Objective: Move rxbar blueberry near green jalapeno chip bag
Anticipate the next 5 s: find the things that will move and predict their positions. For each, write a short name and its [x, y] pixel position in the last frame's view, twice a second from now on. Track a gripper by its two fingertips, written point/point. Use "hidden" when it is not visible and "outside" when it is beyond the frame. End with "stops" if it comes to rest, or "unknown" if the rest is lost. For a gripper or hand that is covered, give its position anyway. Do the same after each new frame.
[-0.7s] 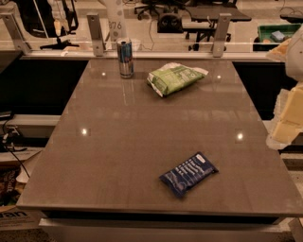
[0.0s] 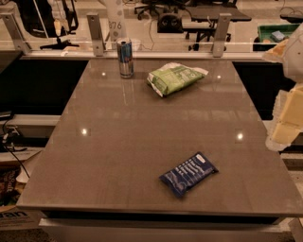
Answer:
dark blue snack bar: [189, 174] [189, 174] [189, 174] [189, 174] [189, 174] [189, 174] [189, 174] [188, 175] [189, 171] [189, 162] [184, 150]
robot gripper: [263, 57]/[271, 147] [239, 76]/[260, 164] [216, 95]/[248, 181] [196, 111]/[238, 195] [186, 123]/[231, 202] [182, 128]/[227, 204] [181, 141]/[216, 200] [187, 153]/[206, 188] [193, 158]/[203, 178] [198, 157]/[204, 169] [203, 150]/[205, 155]

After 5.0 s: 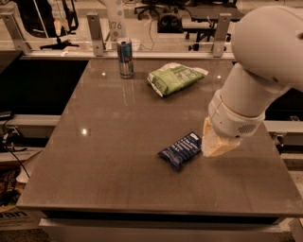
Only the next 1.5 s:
robot gripper: [203, 150]/[205, 155] [202, 139]/[205, 144] [198, 132]/[204, 146] [193, 128]/[204, 154]

